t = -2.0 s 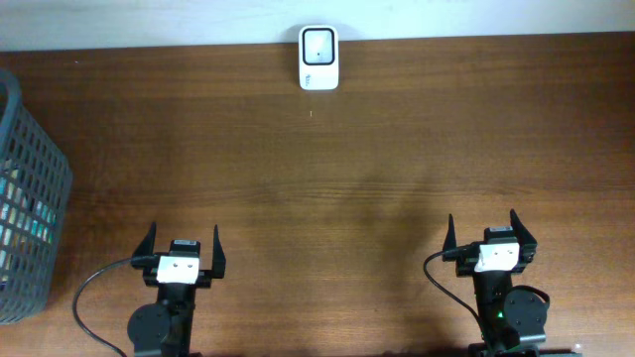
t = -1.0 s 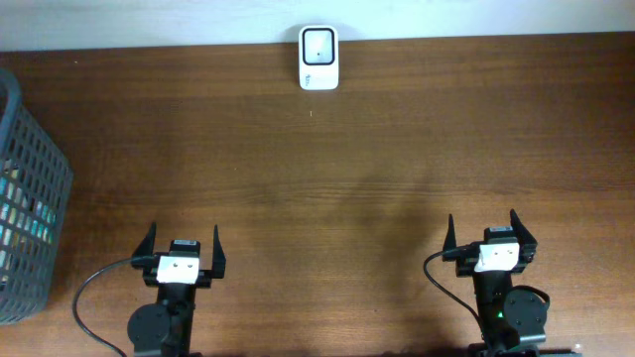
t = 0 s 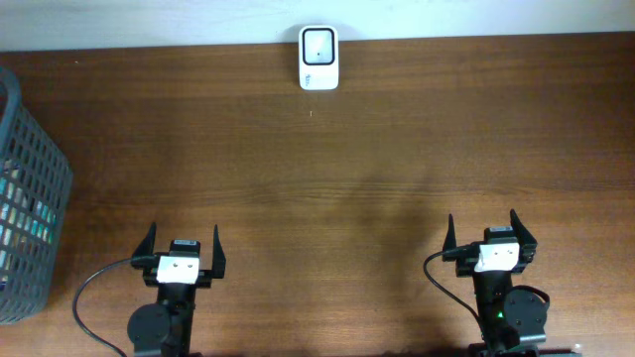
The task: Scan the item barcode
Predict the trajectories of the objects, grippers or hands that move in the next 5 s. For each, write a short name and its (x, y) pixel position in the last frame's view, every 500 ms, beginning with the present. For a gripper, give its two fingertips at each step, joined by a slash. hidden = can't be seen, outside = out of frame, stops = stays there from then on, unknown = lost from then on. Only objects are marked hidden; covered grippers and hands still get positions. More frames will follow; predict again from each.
pale yellow snack bag: hidden hidden hidden hidden hidden hidden hidden hidden hidden (238, 94) (335, 196)
robot's left gripper: (157, 223)/(213, 227) (157, 223)/(213, 227) (147, 205)/(206, 209) (138, 96)/(199, 105) outside outside outside outside outside (233, 89)/(233, 89) (339, 189)/(339, 189)

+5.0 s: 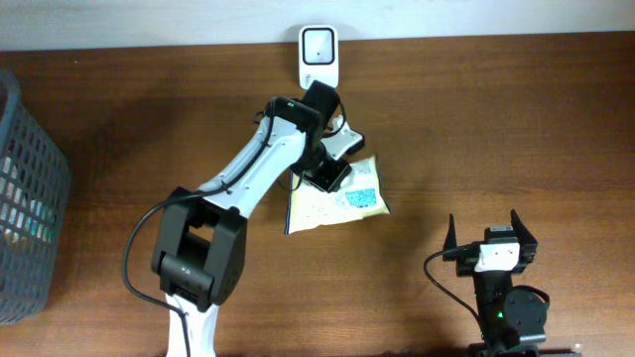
pale yellow snack bag: (335, 196) (348, 217) stops
white tube with gold cap: (8, 203) (8, 203) hidden (8, 203) hidden hidden hidden hidden (73, 75) (218, 141) (289, 190)
small teal tissue pack: (36, 222) (36, 222) hidden (36, 222) (36, 222) (36, 222) (34, 224) (28, 228) hidden (21, 231) (21, 231)
robot's left gripper: (339, 189)/(339, 189) (336, 176)/(360, 208) outside/(38, 55) outside outside outside/(25, 185) (13, 211)/(23, 205) outside (73, 99)/(80, 98) (228, 153)/(233, 153) (285, 201)/(294, 202)

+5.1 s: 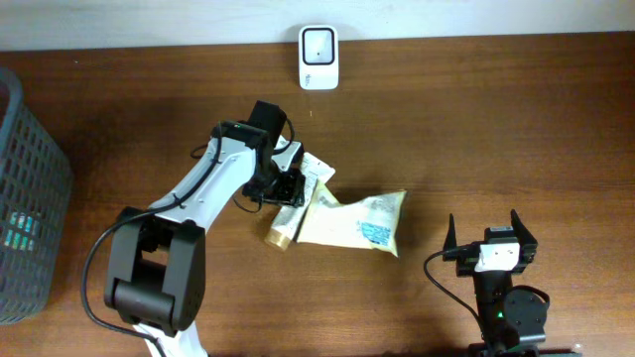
small teal tissue pack: (21, 231) (21, 231) (21, 231) (21, 231) hidden hidden hidden (268, 174) (273, 193) stops
robot's left gripper: (277, 199)/(303, 203) (160, 106)/(211, 101) outside outside/(21, 220) (7, 249)/(38, 231) (21, 238)/(23, 236) outside (224, 156)/(228, 156) (243, 185)/(285, 185) outside/(20, 91) outside

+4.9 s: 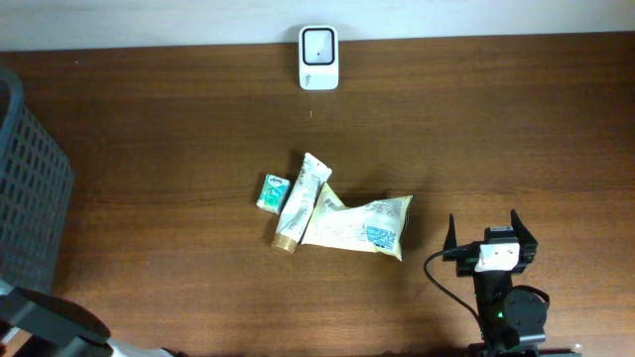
robot's left gripper: outside outside outside outside outside outside (197, 176)/(203, 174) (229, 206)/(234, 204) (225, 204)/(257, 196) (99, 148)/(161, 144) (81, 148)/(143, 140)

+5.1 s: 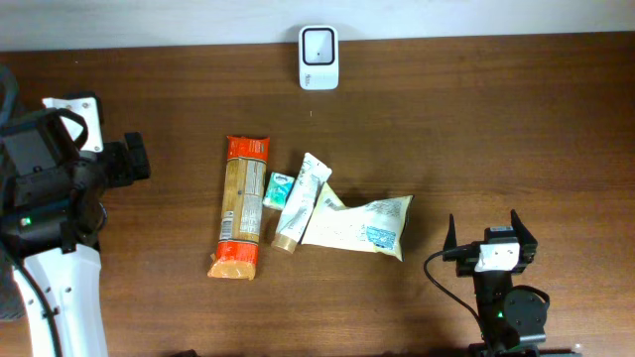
pale yellow snack bag: (358, 223) (358, 223) (358, 223) (358, 223) (358, 223) (358, 223) (358, 223) (357, 223) (363, 216) (371, 208) (378, 206)
robot's right gripper: (454, 215)/(509, 210) (454, 215)/(509, 210) (454, 215)/(510, 211) (436, 218)/(489, 206) (411, 189)/(456, 169) (359, 187)/(398, 170) (354, 189)/(357, 187) (326, 207)/(327, 207) (343, 216)/(343, 216) (374, 203)/(380, 202) (344, 194)/(346, 193)

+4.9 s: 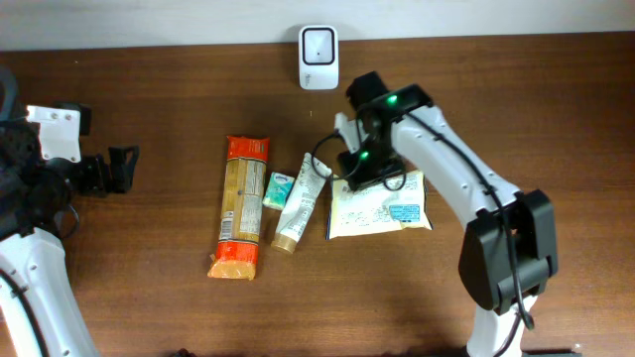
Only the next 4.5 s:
pale yellow snack bag: (378, 205) (379, 209) (401, 206) (395, 205) (390, 203) (386, 203) (387, 159) (380, 108) (365, 70) (350, 33)
robot's right gripper: (350, 188)/(352, 187) (349, 208)/(355, 205) (383, 165)/(413, 162) (424, 206)/(468, 213) (395, 197)/(428, 205) (401, 205)/(401, 205) (415, 136)/(415, 136) (418, 128)/(418, 128) (395, 62)/(395, 62) (351, 20)/(351, 20)

